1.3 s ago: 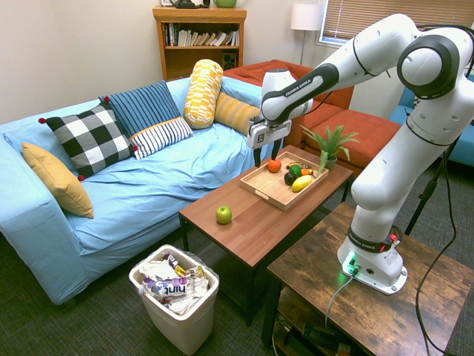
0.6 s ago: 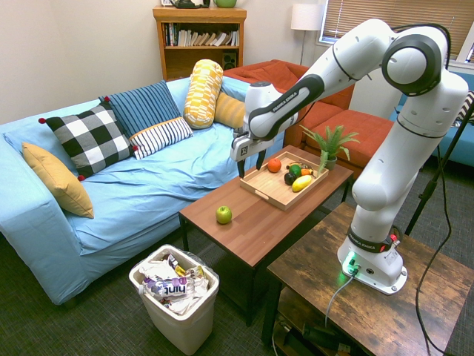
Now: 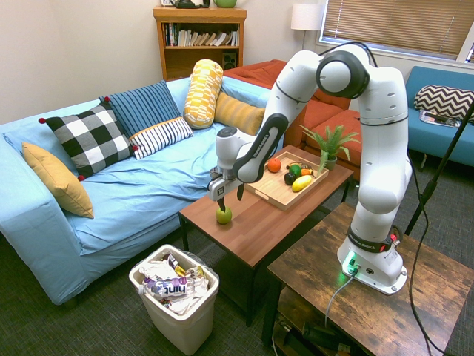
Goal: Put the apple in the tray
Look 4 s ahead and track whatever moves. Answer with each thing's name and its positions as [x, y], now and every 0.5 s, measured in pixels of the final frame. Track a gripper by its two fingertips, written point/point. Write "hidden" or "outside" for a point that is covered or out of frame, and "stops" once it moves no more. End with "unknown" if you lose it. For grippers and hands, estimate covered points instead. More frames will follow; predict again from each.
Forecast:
green apple: [224, 215] [224, 215] [223, 215] [226, 209] [239, 176] [261, 166] [269, 172] [270, 178] [270, 180]
robot gripper: [224, 211]/[239, 200] [219, 219]/[234, 208] [218, 221]/[234, 211] [221, 214]/[234, 207] [233, 181]/[247, 176] [255, 169]/[269, 167] [264, 176]/[277, 174] [265, 182]/[278, 180] [263, 184]/[278, 182]

